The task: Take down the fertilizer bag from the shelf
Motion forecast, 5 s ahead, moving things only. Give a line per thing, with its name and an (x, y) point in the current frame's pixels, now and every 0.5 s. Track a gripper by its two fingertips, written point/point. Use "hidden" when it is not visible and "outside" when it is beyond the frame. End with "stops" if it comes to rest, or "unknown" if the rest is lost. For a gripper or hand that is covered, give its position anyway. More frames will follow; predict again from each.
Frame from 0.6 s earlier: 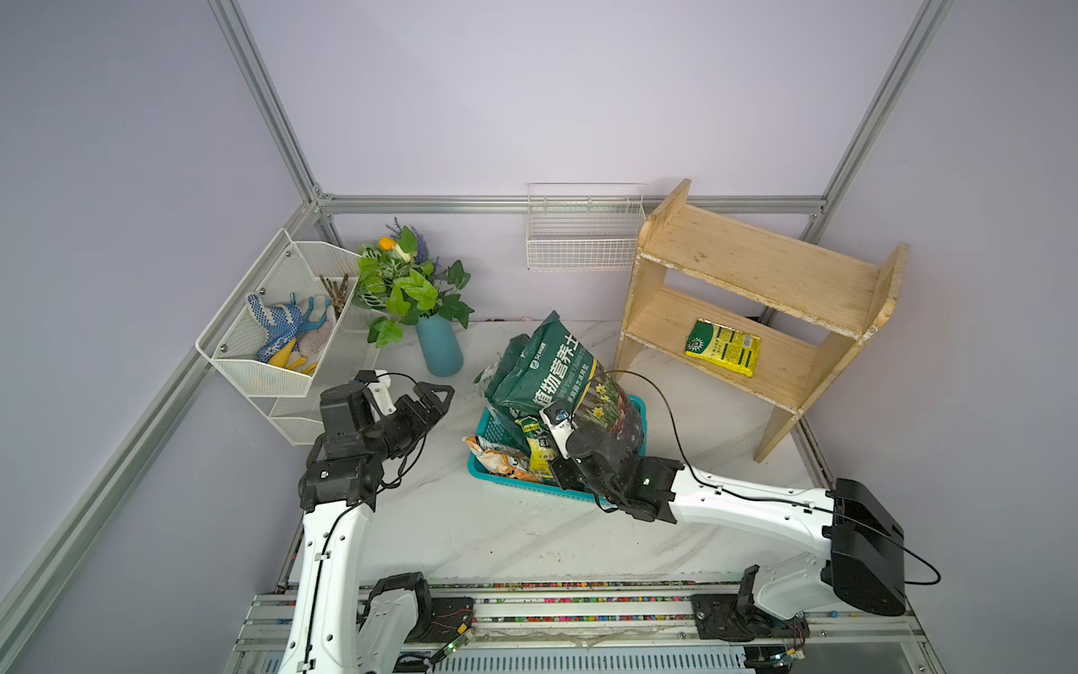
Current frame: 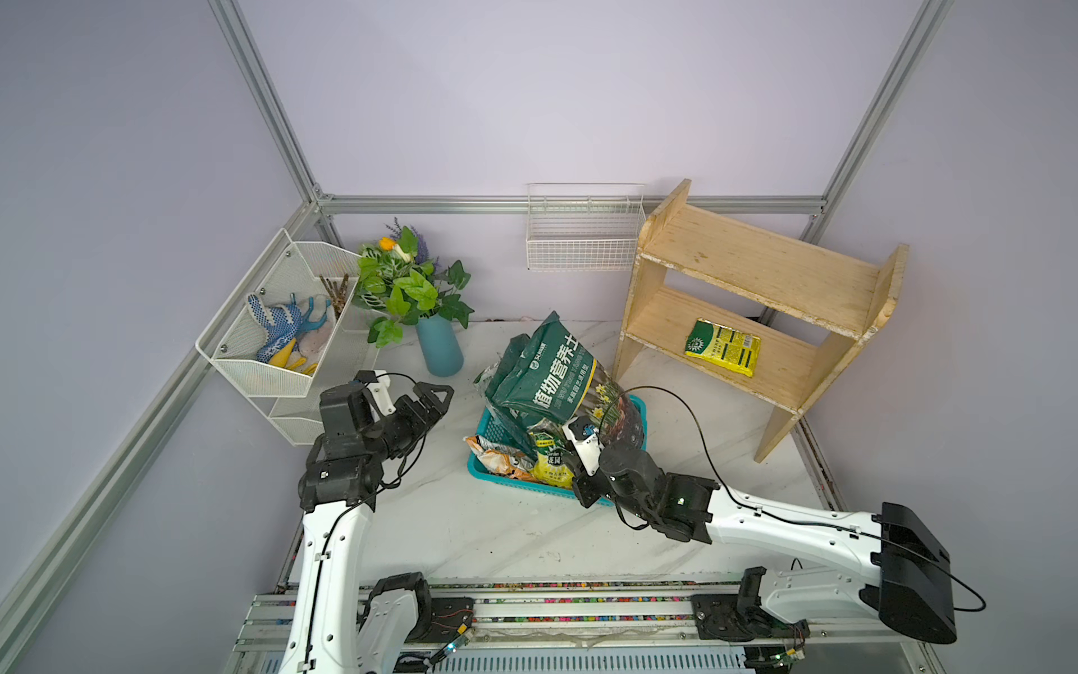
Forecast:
yellow and green fertilizer bag: (723, 347) (723, 347) (723, 347) (723, 347) (723, 346) (723, 344) hidden (664, 391) (648, 422) (608, 463) (590, 470)
robot's right gripper: (563, 459)/(566, 456) (598, 414)/(630, 399) (650, 374)/(688, 372) (659, 347)/(694, 348) (682, 346)/(715, 347) (696, 346)/(697, 346) (693, 353)/(695, 353) (669, 385)/(671, 384) (651, 425)/(652, 424) (614, 460)/(615, 459) (600, 448)/(601, 447)

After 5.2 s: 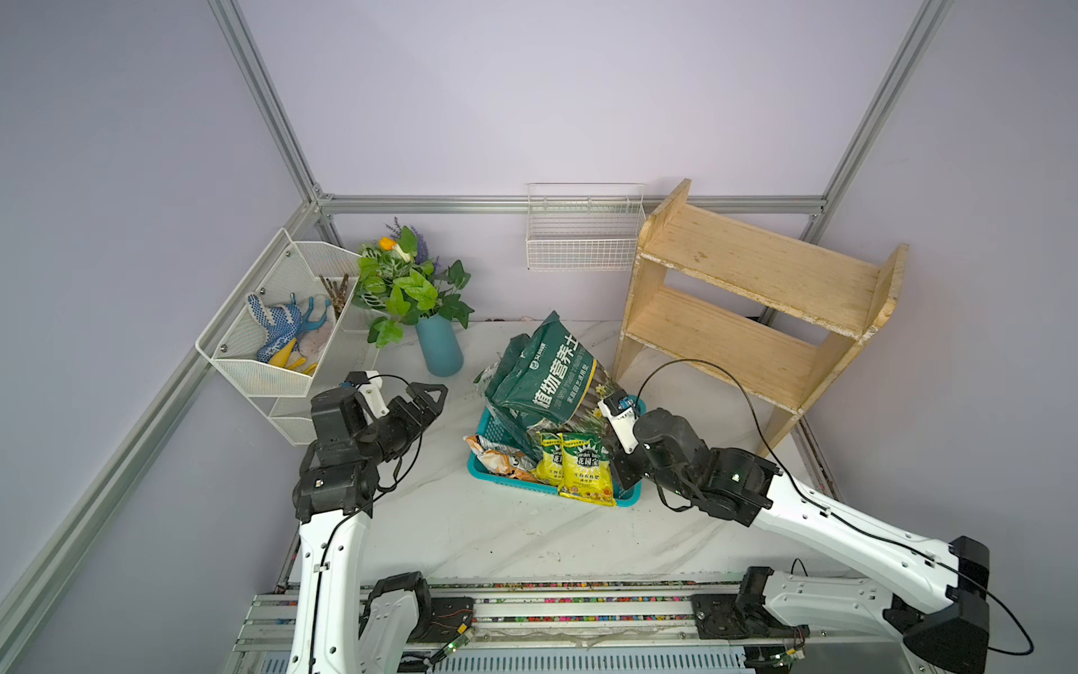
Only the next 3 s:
yellow and green fertilizer bag: (586, 468) (596, 453) (603, 467) stops
robot's left gripper: (421, 418)/(445, 388) (420, 418)/(445, 388) (420, 418)/(444, 389) (420, 419)/(444, 390) (386, 434)/(416, 402) (372, 471)/(397, 432) (367, 462)/(403, 434)
robot's right gripper: (605, 440)/(606, 439) (618, 423)/(619, 422) (626, 439)/(627, 438) (641, 443)/(642, 442) (608, 452)/(609, 452) (639, 444)/(684, 433) (686, 420)/(732, 426)

